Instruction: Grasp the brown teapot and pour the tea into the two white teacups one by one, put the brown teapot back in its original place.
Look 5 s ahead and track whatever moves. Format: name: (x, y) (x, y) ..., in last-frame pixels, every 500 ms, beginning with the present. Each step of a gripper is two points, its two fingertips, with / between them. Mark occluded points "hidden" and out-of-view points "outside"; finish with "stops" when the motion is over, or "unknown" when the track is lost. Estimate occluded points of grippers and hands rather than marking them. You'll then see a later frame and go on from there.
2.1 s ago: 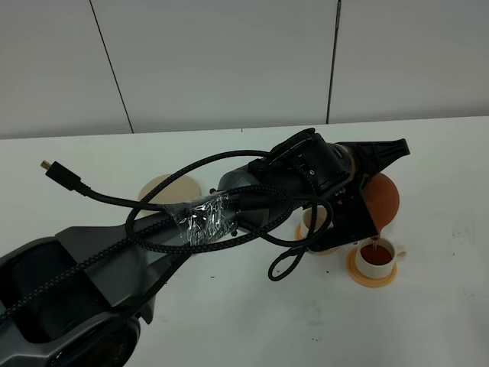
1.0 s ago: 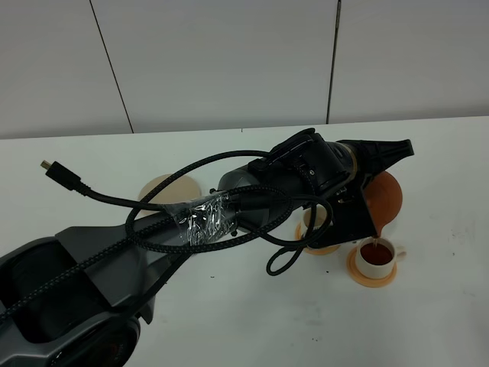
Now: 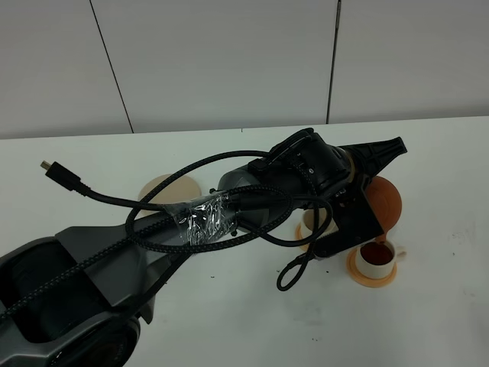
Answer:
brown teapot: (374, 203) (368, 187) (356, 195) (339, 220) (325, 242) (322, 246) (320, 250) (322, 252) (325, 254) (313, 239) (274, 197)
black robot gripper: (367, 171)/(362, 166) (349, 166)/(345, 160) (330, 185)/(324, 178) (309, 222)/(302, 214) (292, 254)/(283, 245) (291, 259)/(283, 250) (291, 264)/(283, 256) (294, 266)/(285, 257) (297, 267)/(288, 258) (284, 253)/(276, 245) (244, 213)/(236, 204)

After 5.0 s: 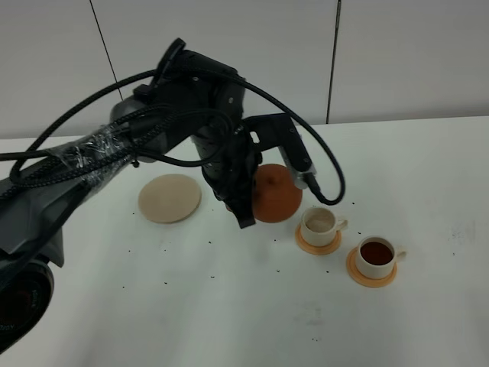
brown teapot: (270, 193) (263, 174) (267, 169) (279, 173) (290, 177) (291, 178) (292, 182) (297, 179) (300, 177) (304, 176) (306, 175)
black robot gripper: (241, 209)/(233, 201) (232, 184)/(228, 175) (238, 172)/(236, 164) (253, 168)/(251, 160) (268, 164)/(266, 157) (274, 157)/(272, 151) (279, 157)/(277, 150) (288, 152)/(284, 145) (293, 150)/(290, 143) (299, 148)/(296, 142) (303, 147)/(300, 141)

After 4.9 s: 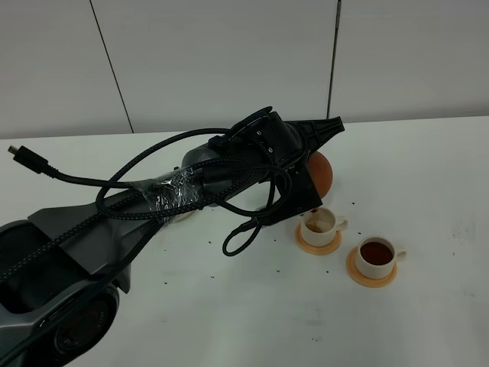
brown teapot: (306, 176) (308, 174) (311, 171) (317, 170) (319, 169) (323, 167) (325, 165) (325, 166) (322, 167) (321, 169) (322, 171)
black robot gripper: (302, 148)/(299, 141) (305, 146)/(302, 140) (309, 143)/(306, 137) (315, 142)/(312, 136) (317, 141)/(314, 135) (321, 138)/(318, 132) (324, 137)/(321, 131) (324, 137)/(321, 131) (323, 139)/(320, 132) (323, 141)/(320, 134) (325, 143)/(322, 137)

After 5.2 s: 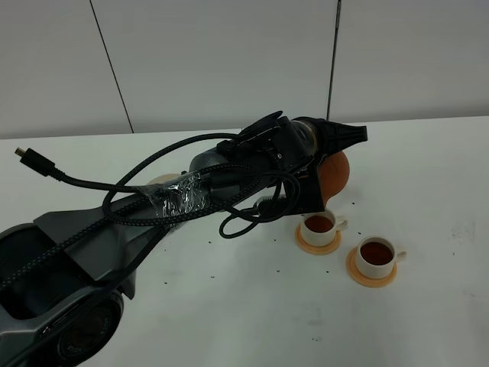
brown teapot: (322, 172) (324, 173) (325, 175) (327, 176) (326, 176) (325, 176) (324, 178) (309, 179) (281, 179) (262, 190) (254, 199)
black robot gripper: (325, 144)/(322, 138) (327, 146)/(324, 139) (329, 147)/(326, 141) (332, 149)/(328, 143) (331, 149)/(328, 143) (330, 149)/(327, 143) (327, 150)/(324, 144) (303, 155)/(300, 149) (260, 166)/(258, 158) (232, 194)/(230, 185) (224, 208)/(221, 199)

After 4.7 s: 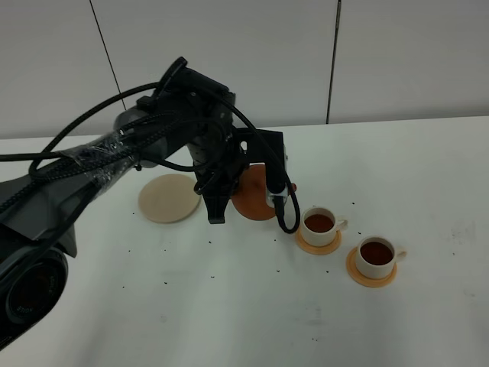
brown teapot: (257, 193) (253, 205) (251, 212) (238, 195) (200, 169) (152, 157) (158, 171) (165, 185) (166, 191) (162, 190) (162, 190)
black robot gripper: (226, 201)/(224, 192) (222, 214)/(219, 205) (219, 221)/(216, 213) (211, 211)/(205, 204) (183, 193)/(173, 188) (145, 185)/(133, 182) (152, 199)/(140, 196) (158, 213)/(148, 211) (161, 218)/(150, 216) stops

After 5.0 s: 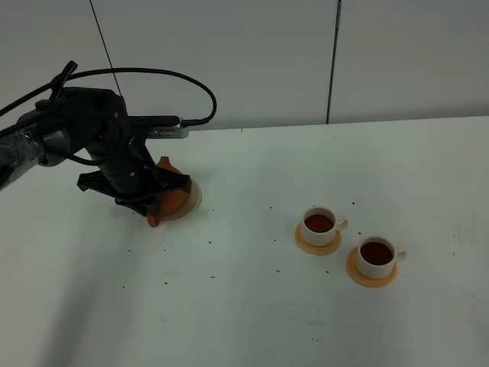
black robot gripper: (157, 217)/(147, 216) (159, 217)/(148, 215) (161, 217)/(151, 216) (164, 215)/(145, 214) (154, 214)/(129, 213) (108, 281)/(81, 278) (62, 349)/(33, 344) outside outside outside outside

